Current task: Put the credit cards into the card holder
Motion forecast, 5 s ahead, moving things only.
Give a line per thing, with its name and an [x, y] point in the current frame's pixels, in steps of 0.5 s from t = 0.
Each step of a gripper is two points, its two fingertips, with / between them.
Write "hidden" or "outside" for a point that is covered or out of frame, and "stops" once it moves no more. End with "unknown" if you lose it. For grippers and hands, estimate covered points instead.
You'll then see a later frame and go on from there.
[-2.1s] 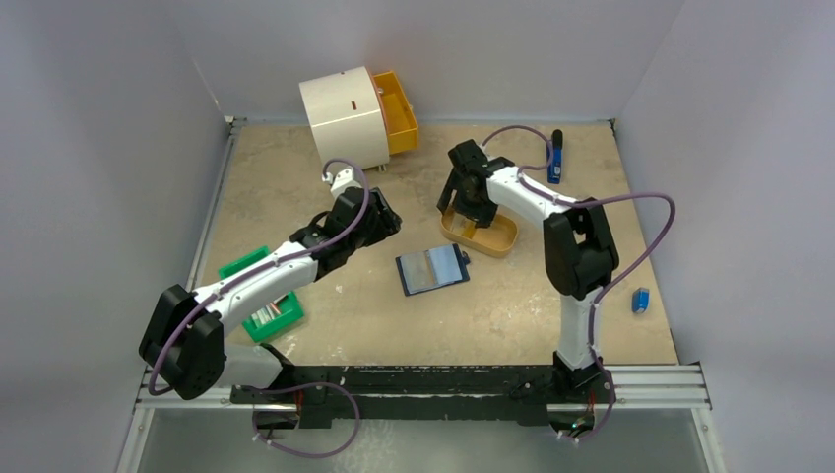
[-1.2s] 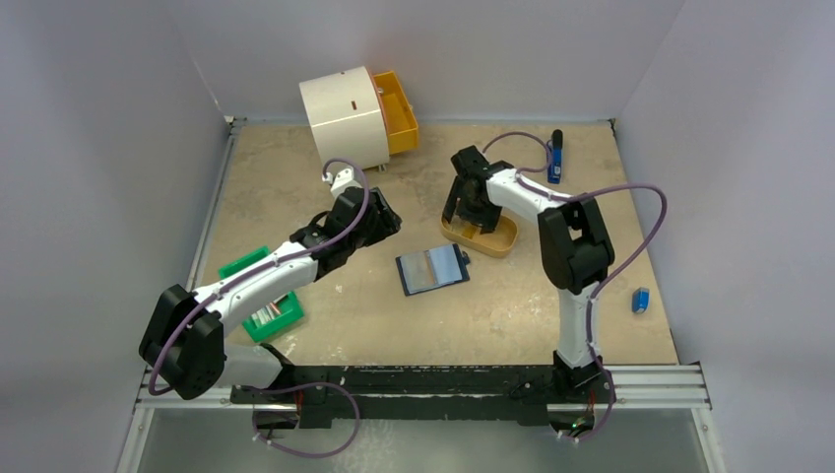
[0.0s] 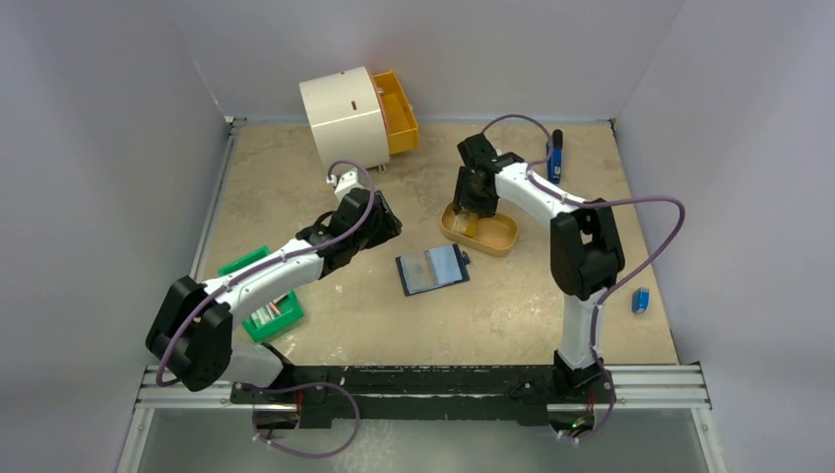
orange credit card: [465, 223] [470, 222] [471, 222] [468, 222] [467, 223] [465, 223] [465, 220] [466, 218] [464, 211] [462, 199] [463, 197]
robot's left gripper: [380, 231]/[399, 223] [380, 231]/[399, 223] [392, 230]/[410, 222] [402, 232]/[420, 225] [402, 232]/[420, 225] [429, 214]/[446, 208] [449, 221]/[462, 217] [461, 217]/[462, 217] [455, 219]/[456, 218] [455, 206]/[455, 205] [455, 206]/[456, 205]
robot's right gripper: [460, 212]/[479, 215] [470, 214]/[488, 220] [467, 210]/[484, 217] [464, 211]/[482, 218] [464, 212]/[482, 219] [462, 211]/[478, 219] [466, 202]/[481, 213] [463, 202]/[477, 213] [468, 203]/[487, 218] [471, 199]/[480, 212] [469, 192]/[473, 200]

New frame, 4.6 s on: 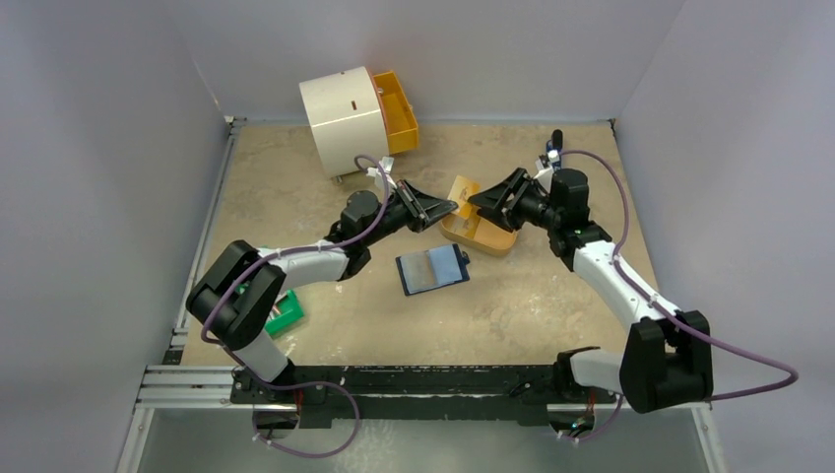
robot's left gripper: [455, 205]/[456, 204] [456, 206]/[456, 205] [456, 205]/[458, 203] [454, 199]/[456, 190] [454, 194]/[454, 192] stops
robot's right gripper: [471, 199]/[478, 209] [468, 190]/[471, 197] [467, 191]/[468, 192] [465, 193]/[465, 193] stops

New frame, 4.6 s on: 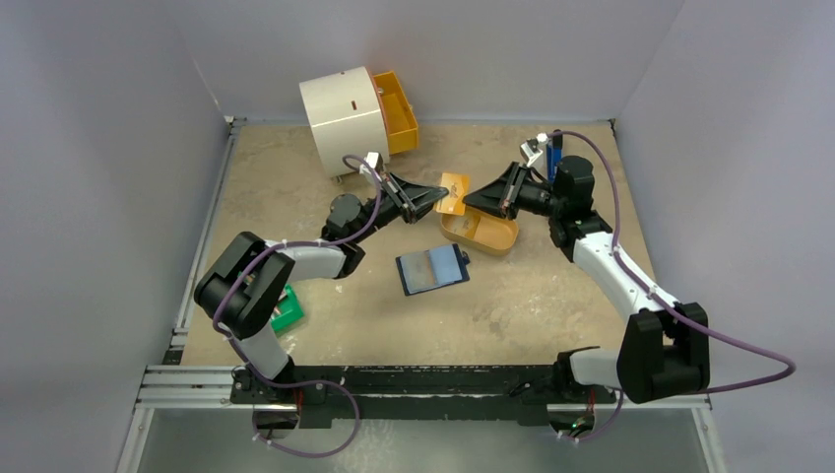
orange credit card: [453, 193] [455, 197] [457, 201] [460, 203] [461, 203] [462, 204] [463, 205] stops
robot's left gripper: [447, 191]/[447, 191] [449, 194]/[449, 193] [451, 198]/[451, 197] [450, 197]/[450, 194] [450, 197]/[449, 195] [449, 196]/[449, 195] [446, 198]/[446, 197] [439, 194]/[439, 191] [443, 209]/[439, 199] [446, 217]/[442, 207] [453, 218]/[452, 214]
robot's right gripper: [464, 198]/[464, 199] [464, 200]/[464, 200] [467, 204]/[467, 204] [470, 205]/[470, 205] [471, 206]/[471, 206] stops

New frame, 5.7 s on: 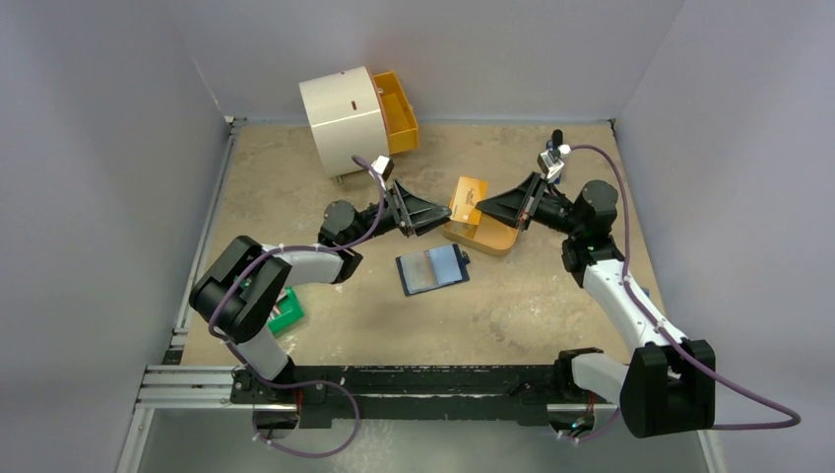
orange credit card: [468, 200] [468, 200] [470, 197] [470, 199] [469, 208] [472, 216] [486, 228] [496, 236] [496, 236] [476, 250] [459, 260]
orange credit card: hidden hidden hidden hidden hidden [457, 194] [466, 214] [469, 226] stops
robot's left gripper: [451, 214]/[450, 210] [450, 214]/[449, 209] [452, 207]/[451, 205] [454, 205]/[454, 204] [449, 201]/[449, 200] [436, 188]/[436, 187] [437, 197]/[437, 196] [453, 228]/[454, 227] [453, 224]/[458, 220] [421, 218]/[437, 209] [383, 275]/[399, 270]
robot's right gripper: [478, 204]/[478, 204] [478, 203]/[478, 203] [478, 202]/[478, 202] [478, 202]/[478, 202] [477, 211]/[477, 211] [477, 215]/[477, 215] [492, 227]/[492, 227] [503, 238]/[503, 238] [503, 237]/[503, 237] [488, 245]/[488, 245] [462, 262]/[462, 262]

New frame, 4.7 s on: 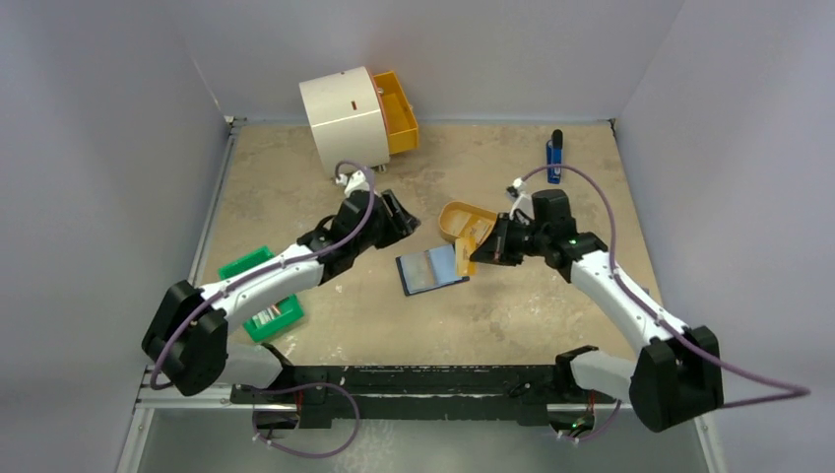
orange credit card: [466, 256] [455, 261] [446, 263] [440, 264] [439, 261] [439, 261] [436, 266] [432, 272] [427, 274] stops
robot's left gripper: [402, 230]/[418, 223] [383, 277]/[398, 272] [394, 269]/[406, 265] [398, 265]/[409, 262] [394, 266]/[405, 263] [394, 266]/[404, 264] [394, 267]/[404, 264] [396, 267]/[406, 264] [397, 266]/[407, 264] [399, 265]/[408, 262] [393, 272]/[402, 269]
robot's right gripper: [472, 256]/[472, 256] [458, 261]/[458, 261] [451, 263]/[451, 263] [443, 263]/[443, 263] [447, 259]/[447, 259] [444, 259]/[444, 259] [440, 265]/[440, 265] [436, 271]/[436, 271] [432, 273]/[432, 273] [425, 275]/[425, 275] [423, 275]/[431, 279]

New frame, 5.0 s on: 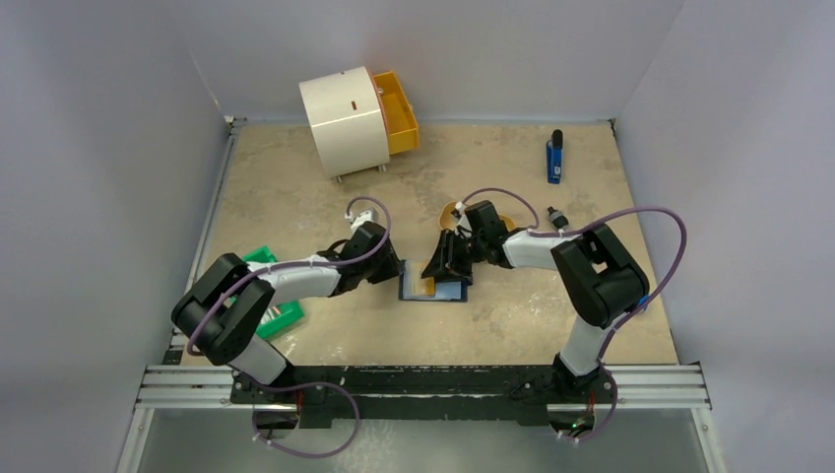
robot's left gripper: [394, 271]/[403, 268] [396, 277]/[399, 276] [398, 277]/[399, 277] [385, 274]/[395, 270] [375, 261]/[391, 255] [376, 268]/[391, 262] [379, 265]/[394, 260] [380, 264]/[394, 259] [380, 264]/[394, 259] [381, 263]/[394, 258] [395, 240]/[409, 235]
robot's right gripper: [423, 275]/[431, 279] [418, 272]/[427, 276] [415, 275]/[424, 279] [424, 261]/[442, 265] [454, 228]/[469, 232] [477, 231]/[492, 242] [474, 225]/[489, 234] [480, 229]/[484, 231] [486, 234]/[486, 234] [487, 223]/[487, 223] [480, 223]/[491, 232]

